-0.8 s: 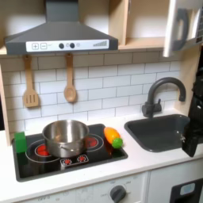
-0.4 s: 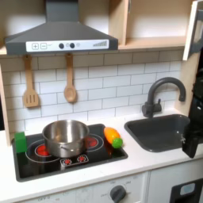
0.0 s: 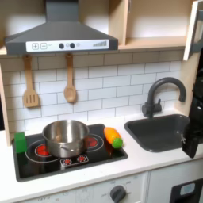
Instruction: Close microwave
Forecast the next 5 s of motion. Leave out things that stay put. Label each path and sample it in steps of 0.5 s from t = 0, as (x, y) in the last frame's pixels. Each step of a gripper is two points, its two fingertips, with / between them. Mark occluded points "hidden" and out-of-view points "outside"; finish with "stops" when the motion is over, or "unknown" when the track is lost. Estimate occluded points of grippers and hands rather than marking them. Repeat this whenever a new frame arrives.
white microwave door: (195, 29) (196, 30) (197, 30) (197, 30) (197, 30) (197, 30) (195, 30) (190, 28) (185, 26) (183, 25) (181, 25)
gripper: (190, 158)/outside (188, 155)/outside (185, 147)/outside (187, 138)/outside (188, 128)/outside (190, 121)/outside (189, 116)/outside (182, 109)/(201, 106) (176, 105)/(194, 102) (173, 101)/(190, 98) (166, 102)/(183, 98)

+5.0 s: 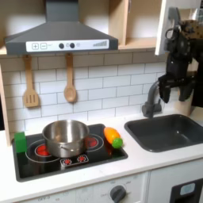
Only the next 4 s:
white microwave door: (181, 25) (177, 24) (174, 24) (171, 23) (169, 23) (167, 22) (166, 22) stops
gripper: (166, 102)/(183, 98) (162, 101)/(178, 97) (157, 98)/(173, 93) (152, 95)/(167, 90) (148, 92)/(164, 87) (145, 91)/(160, 86) (142, 88)/(157, 83) (142, 87)/(156, 82) (142, 86)/(156, 81)

